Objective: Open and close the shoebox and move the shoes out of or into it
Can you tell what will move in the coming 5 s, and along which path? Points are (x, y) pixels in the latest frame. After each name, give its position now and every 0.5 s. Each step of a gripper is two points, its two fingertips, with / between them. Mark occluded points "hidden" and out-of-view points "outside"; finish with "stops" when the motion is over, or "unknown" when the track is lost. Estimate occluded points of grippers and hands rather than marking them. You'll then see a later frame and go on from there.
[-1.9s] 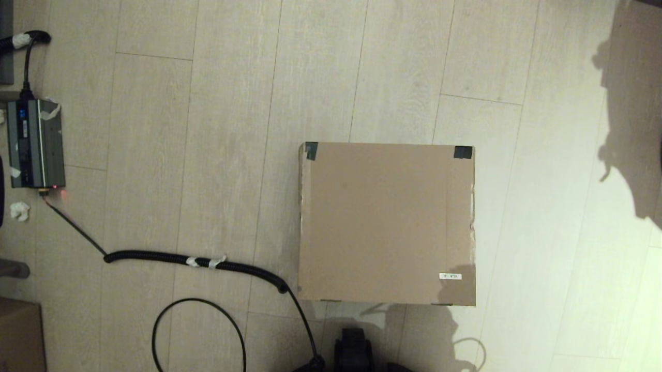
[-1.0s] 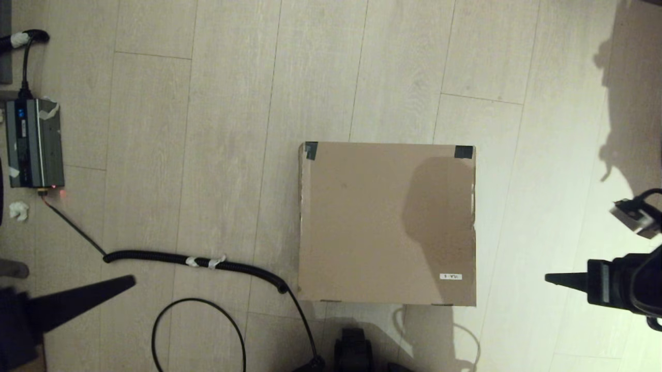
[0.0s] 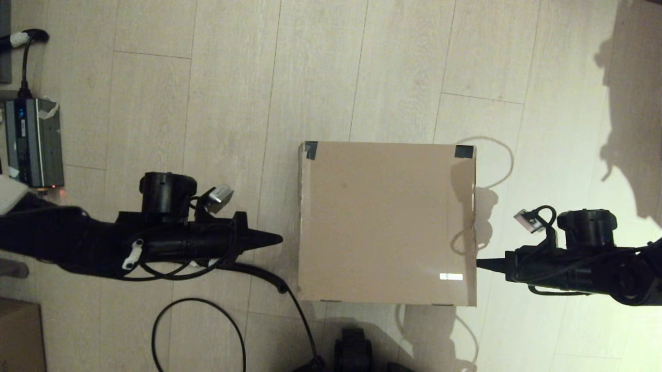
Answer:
brown cardboard shoebox: (388, 223) (385, 224) (386, 224) (386, 223) (386, 223) (386, 224) (394, 218) (404, 214) (419, 202) (417, 138) (396, 132)
robot's left gripper: (276, 246)/(276, 245) (286, 254)/(287, 253) (285, 249)/(286, 249) (274, 240)/(275, 239) (274, 226)/(275, 225) (299, 233)/(300, 233) (306, 222)/(307, 221) (305, 200)/(305, 199) (305, 174)/(305, 173) (301, 122)/(302, 121) (312, 113)/(312, 112)
robot's right gripper: (470, 263)/(471, 263) (470, 266)/(470, 267) (481, 251)/(482, 251) (493, 241)/(493, 242) (482, 244)/(483, 244) (458, 256)/(459, 257) (462, 240)/(463, 240) (477, 228)/(478, 229) (506, 202)/(506, 202) (543, 141)/(543, 143) (564, 106)/(565, 108)

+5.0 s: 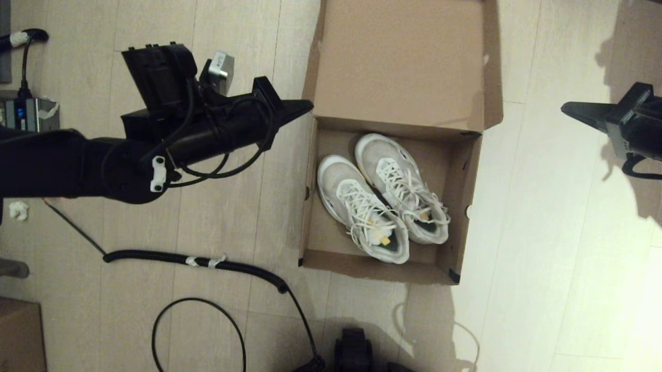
white sneaker: (362, 209) (362, 209) (362, 209) (362, 209) (362, 209) (361, 208) (362, 207) (384, 199) (433, 183) (587, 147) (584, 171)
white sneaker: (402, 189) (402, 189) (402, 189) (402, 189) (402, 189) (402, 189) (402, 189) (428, 184) (491, 175) (646, 146) (649, 174)
robot's left gripper: (312, 113)/(312, 112) (285, 140)/(286, 140) (244, 188)/(246, 188) (232, 187)/(233, 186) (221, 183)/(223, 183) (215, 189)/(217, 189) (209, 188)/(211, 188) (195, 166)/(197, 165) (160, 164)/(162, 163) (154, 178)/(155, 177) (189, 171)/(190, 171)
robot's right gripper: (564, 106)/(565, 108) (517, 183)/(519, 184) (441, 211)/(460, 207) (389, 237)/(421, 221) (382, 237)/(418, 218) (377, 234)/(414, 217) (384, 224)/(402, 216) (398, 215)/(410, 209) (466, 195)/(478, 191) (655, 159)/outside (643, 181)/(661, 183)

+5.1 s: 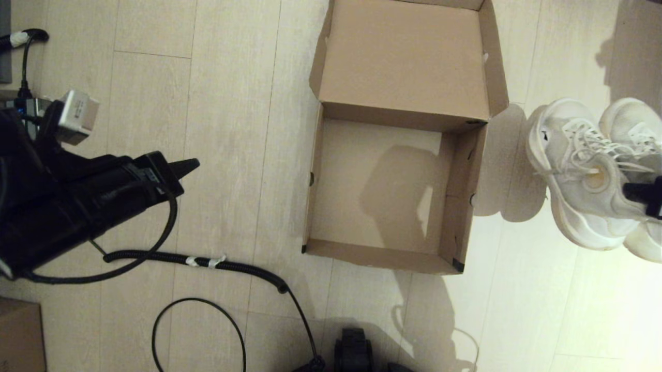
white sneaker: (581, 175) (540, 180) (529, 183) stops
white sneaker: (648, 179) (593, 187) (576, 191) stops
robot's left gripper: (193, 168)/(195, 168) (207, 169)/(208, 168) (201, 166)/(203, 166) (196, 160)/(197, 159) (160, 173)/(162, 173) (59, 264)/(61, 264) (50, 341)/(53, 341) (67, 357)/(69, 357) outside outside outside
robot's right gripper: (630, 184)/(647, 186) (575, 194)/(587, 195) (548, 210)/(571, 213) (551, 205)/(590, 209) (588, 200)/(628, 203) (612, 257)/(614, 257) (624, 346)/(627, 345) outside outside outside outside

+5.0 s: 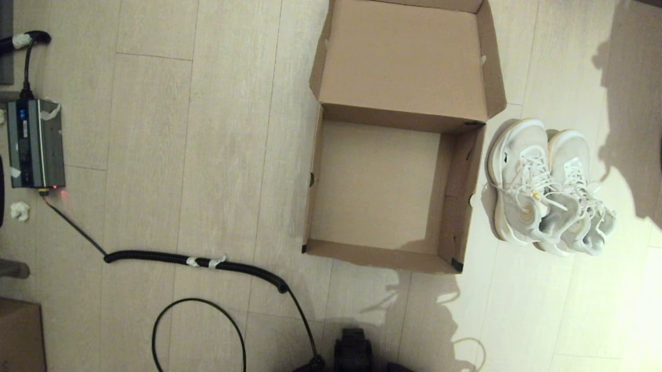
robot's right gripper: outside outside outside outside outside outside (626, 317)/(628, 317) (579, 238)/(601, 241) (556, 223)/(595, 229) (546, 213)/(586, 220) (543, 213)/(565, 218)

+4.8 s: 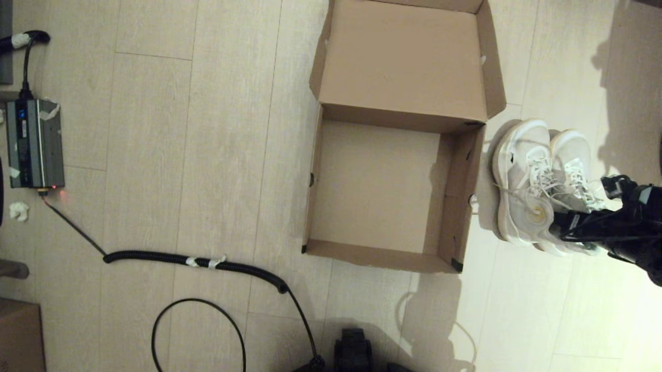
brown cardboard shoebox: (400, 128) (400, 128) (400, 128) (400, 128) (400, 128) (400, 128) (400, 130) (399, 133) (398, 138) stops
white sneaker: (531, 183) (546, 169) (562, 155) (599, 111) (515, 128) (423, 148) (399, 173) (380, 198) (365, 213) stops
white sneaker: (575, 192) (597, 179) (620, 165) (655, 128) (572, 137) (482, 148) (452, 167) (426, 186) (408, 199) stops
robot's right gripper: (543, 212)/(573, 218) (551, 215)/(569, 220) (607, 183)/(616, 186) outside (575, 137)/(579, 139) (466, 168)/(474, 167) (429, 194)/(438, 192) (401, 208)/(409, 206) (393, 230)/(400, 227) (385, 233)/(405, 227) (393, 228)/(429, 217)

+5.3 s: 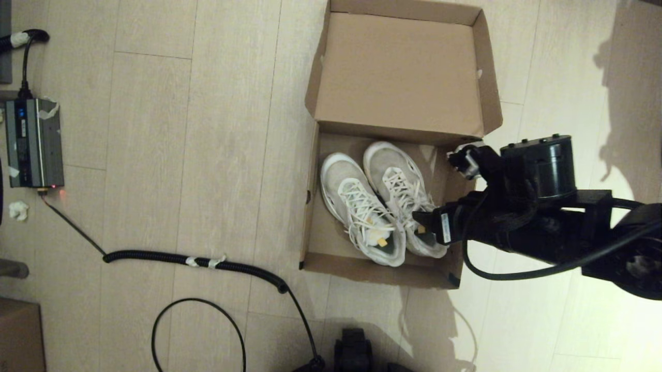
brown cardboard shoebox: (397, 143) (397, 143) (397, 143) (397, 143) (397, 141) (396, 135) (395, 128) stops
white sneaker: (362, 209) (362, 209) (362, 209) (362, 209) (365, 208) (374, 207) (384, 205) stops
white sneaker: (405, 198) (405, 198) (405, 198) (405, 198) (408, 197) (415, 190) (423, 183) (427, 180) stops
robot's left gripper: outside outside/(1, 363) (145, 174)/(146, 173) (255, 141)/(256, 140) (291, 168)/(291, 167) (310, 178)/(311, 177) (324, 188)/(324, 188) (323, 187)/(323, 187) (309, 176)/(310, 175) (303, 157)/(304, 157) (307, 148)/(308, 147)
robot's right gripper: (412, 214)/(445, 204) (523, 172)/(525, 172) (514, 127)/(515, 127) (487, 107)/(488, 107) (481, 96)/(481, 97) (457, 106)/(457, 107) (473, 89)/(472, 90) (498, 85)/(497, 87) (522, 108)/(522, 109) (518, 108)/(518, 108) (518, 123)/(518, 124)

